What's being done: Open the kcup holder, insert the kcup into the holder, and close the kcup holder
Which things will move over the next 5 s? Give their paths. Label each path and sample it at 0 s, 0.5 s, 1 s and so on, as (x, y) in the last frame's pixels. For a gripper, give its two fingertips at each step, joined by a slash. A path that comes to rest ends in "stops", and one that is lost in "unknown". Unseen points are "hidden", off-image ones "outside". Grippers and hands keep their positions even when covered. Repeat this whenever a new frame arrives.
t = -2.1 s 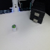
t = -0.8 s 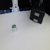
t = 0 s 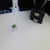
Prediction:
black k-cup holder drawer with silver handle: (37, 14) (37, 14) (37, 14) (37, 14) (37, 14) (37, 14) (37, 14) (37, 14) (37, 14) (37, 15) (37, 16)
white robot gripper with teal fingertips: (35, 6)/(41, 8) (35, 9)/(41, 11) (35, 11)/(41, 13) (35, 11)/(41, 13) (34, 12)/(40, 15) (34, 13)/(40, 16) (34, 14)/(40, 16) (34, 15)/(39, 17) (34, 17)/(39, 19) (33, 19)/(38, 21) (32, 21)/(38, 23)

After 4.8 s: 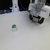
black k-cup holder drawer with silver handle: (37, 16) (37, 17) (36, 18) stops
white robot gripper with teal fingertips: (33, 20)/(38, 22) (32, 22)/(38, 25) (31, 24)/(37, 27) (31, 24)/(38, 28) (30, 24)/(38, 29) (28, 22)/(36, 28) (26, 20)/(31, 27) (23, 18)/(26, 26) (20, 18)/(22, 26) (17, 20)/(18, 28) (14, 23)/(14, 31)

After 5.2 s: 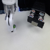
white k-cup with green lid: (14, 28) (14, 28) (14, 28) hidden hidden hidden hidden hidden (16, 24) (20, 18) (24, 11)
white robot gripper with teal fingertips: (13, 24)/(12, 32) (14, 24)/(13, 32) (14, 25)/(14, 33) (15, 25)/(14, 33) (15, 25)/(15, 33) (15, 26)/(15, 33) (15, 26)/(15, 32) (15, 26)/(15, 29) (16, 22)/(16, 26) (20, 15)/(21, 18) (24, 9)/(26, 11)

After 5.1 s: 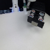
white k-cup with green lid: (25, 10) (29, 9) (32, 8) (34, 9) (34, 10) (34, 10) (35, 11) (36, 12) (37, 13) (37, 13) (37, 13)
white robot gripper with teal fingertips: (25, 7)/(27, 9) (28, 6)/(31, 8) (31, 5)/(35, 7) (32, 6)/(36, 8) (32, 7)/(36, 9) (33, 7)/(37, 8) (34, 8)/(38, 9) (35, 9)/(39, 10) (35, 10)/(39, 11) (35, 10)/(39, 12) (35, 10)/(39, 12)

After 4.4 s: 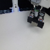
white k-cup with green lid: (36, 13) (37, 13) (37, 13) (37, 14) (36, 16) (36, 16) (36, 16) (36, 16) (36, 16) (36, 16) hidden
white robot gripper with teal fingertips: (35, 10)/(39, 12) (35, 10)/(39, 12) (35, 10)/(40, 12) (35, 12)/(39, 13) (35, 13)/(39, 15) (34, 13)/(41, 15) (34, 12)/(42, 14) (32, 12)/(41, 14) (30, 16)/(39, 18) (29, 20)/(38, 22) (30, 23)/(38, 24)

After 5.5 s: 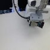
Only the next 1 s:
black k-cup holder drawer with silver handle: (36, 19) (36, 17) (37, 16)
white robot gripper with teal fingertips: (30, 26)/(38, 26) (33, 25)/(40, 24) (35, 23)/(41, 22)

